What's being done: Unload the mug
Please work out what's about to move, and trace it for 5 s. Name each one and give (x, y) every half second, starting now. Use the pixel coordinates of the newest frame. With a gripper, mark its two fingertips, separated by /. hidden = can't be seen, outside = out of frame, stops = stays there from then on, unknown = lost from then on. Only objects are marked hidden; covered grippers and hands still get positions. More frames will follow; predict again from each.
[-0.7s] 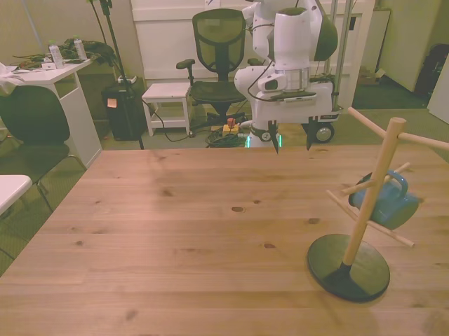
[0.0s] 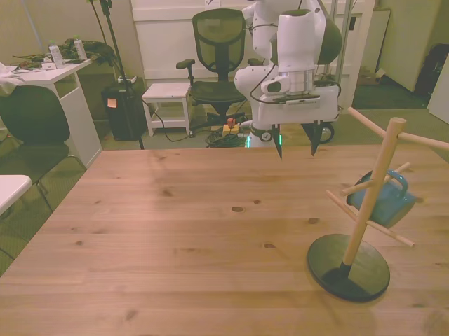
gripper: (283, 155)/(312, 153) (298, 169)/(331, 166) (322, 176)/(356, 173) (339, 175)/(372, 174) (349, 179)/(381, 178) (355, 182)/(386, 180) (363, 188)/(396, 185) (371, 198)/(406, 195) (376, 202)/(410, 197) (388, 201)/(410, 197) (397, 200)/(406, 198)

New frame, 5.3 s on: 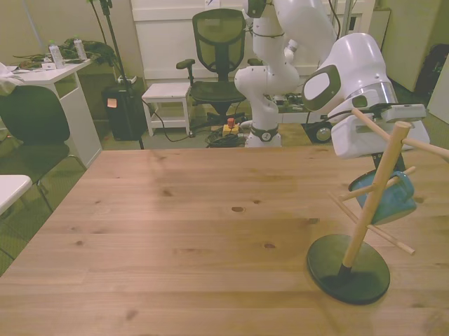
blue mug: (384, 197) (386, 191) (394, 184) (408, 181) (383, 178) (331, 163) (304, 175) (300, 193) (301, 198) stops
gripper: (401, 199)/(402, 199) (403, 195)/(403, 195) (410, 185)/(410, 185) (423, 178)/(423, 178) (395, 178)/(395, 178) (348, 165)/(348, 165) (320, 176)/(320, 176) (314, 191)/(314, 191) (315, 198)/(315, 198) (315, 198)/(318, 197) (309, 199)/(324, 196)

